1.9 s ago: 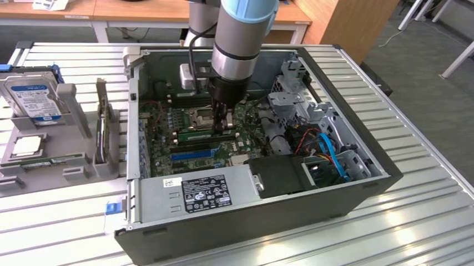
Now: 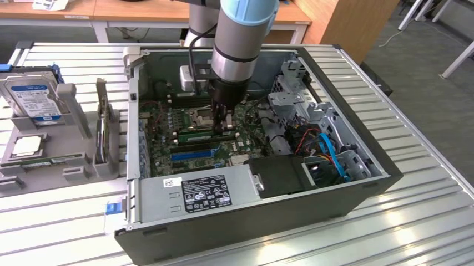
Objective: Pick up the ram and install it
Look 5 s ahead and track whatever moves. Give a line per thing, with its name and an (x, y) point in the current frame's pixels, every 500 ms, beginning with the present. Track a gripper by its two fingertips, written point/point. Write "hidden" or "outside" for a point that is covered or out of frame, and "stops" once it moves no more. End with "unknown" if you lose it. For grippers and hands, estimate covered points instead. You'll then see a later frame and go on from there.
black robot gripper: (218, 136)/(217, 133) (218, 136)/(217, 133) (218, 136)/(217, 133) (218, 136)/(217, 132) (218, 136)/(217, 132) (218, 135)/(217, 130) (218, 133)/(217, 129) (218, 131)/(218, 126) (219, 127)/(218, 123) (220, 123)/(219, 119) (221, 119)/(220, 115)

